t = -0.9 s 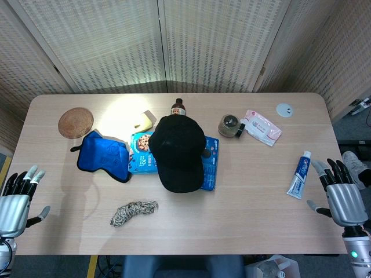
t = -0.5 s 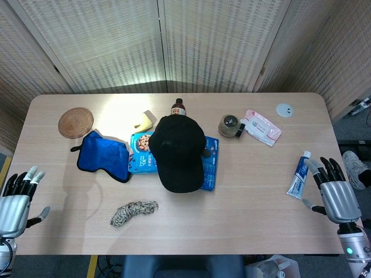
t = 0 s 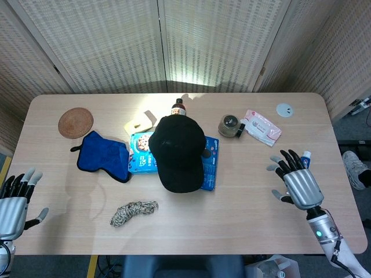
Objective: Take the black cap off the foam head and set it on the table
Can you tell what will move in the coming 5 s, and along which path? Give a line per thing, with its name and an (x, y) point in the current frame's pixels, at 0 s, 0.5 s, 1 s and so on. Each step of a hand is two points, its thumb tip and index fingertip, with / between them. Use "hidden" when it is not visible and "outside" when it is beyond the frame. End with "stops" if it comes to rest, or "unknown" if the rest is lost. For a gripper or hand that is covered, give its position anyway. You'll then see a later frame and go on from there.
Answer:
black cap: (177, 152) (177, 152) (177, 153) (176, 154) (176, 155) (176, 155) (176, 154) (176, 152) (177, 150) (177, 147) (176, 143)
left robot hand: (47, 209)/(42, 173) (43, 212)/(36, 176) (41, 213)/(34, 177) (42, 212)/(35, 176) stops
right robot hand: (272, 191)/(267, 169) (237, 188)/(230, 167) (212, 189)/(200, 170) (205, 193)/(190, 174) (198, 192)/(183, 176) (188, 191)/(172, 178) (183, 188)/(166, 176) (184, 187)/(170, 176) (183, 183)/(174, 175) (181, 179)/(175, 173) (177, 172)/(171, 166)

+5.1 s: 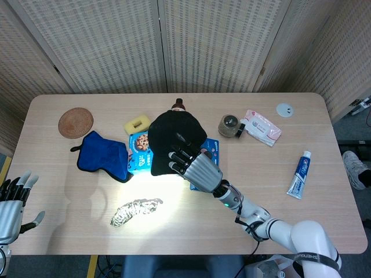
black cap: (176, 142) (172, 132) (172, 105) (200, 99) (224, 109) (229, 120) (226, 125) (225, 130) (228, 137) (231, 146) (236, 152)
left robot hand: (44, 211)/(38, 176) (45, 212)/(39, 176) (43, 213)/(38, 177) (45, 212)/(40, 177) (47, 213)/(42, 177) (47, 214)/(42, 178) (45, 215)/(39, 179) (45, 215)/(39, 180) (46, 215)/(40, 180) (49, 215)/(43, 179) (50, 215)/(45, 179)
right robot hand: (176, 171)/(170, 164) (173, 155)/(168, 148) (173, 130)/(168, 123) (207, 129)/(203, 119) (232, 136)/(230, 127) (235, 141)/(234, 132) (229, 144)/(229, 135) (234, 151)/(232, 143) (241, 159)/(230, 135) (242, 173)/(229, 145) (249, 180)/(235, 155)

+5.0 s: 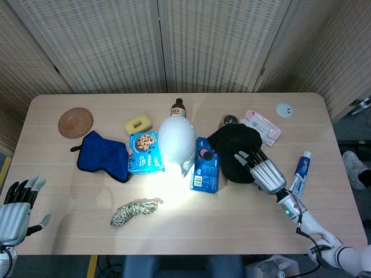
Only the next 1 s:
right robot hand: (249, 180)/(235, 155) (248, 181)/(232, 153) (277, 175)/(270, 142)

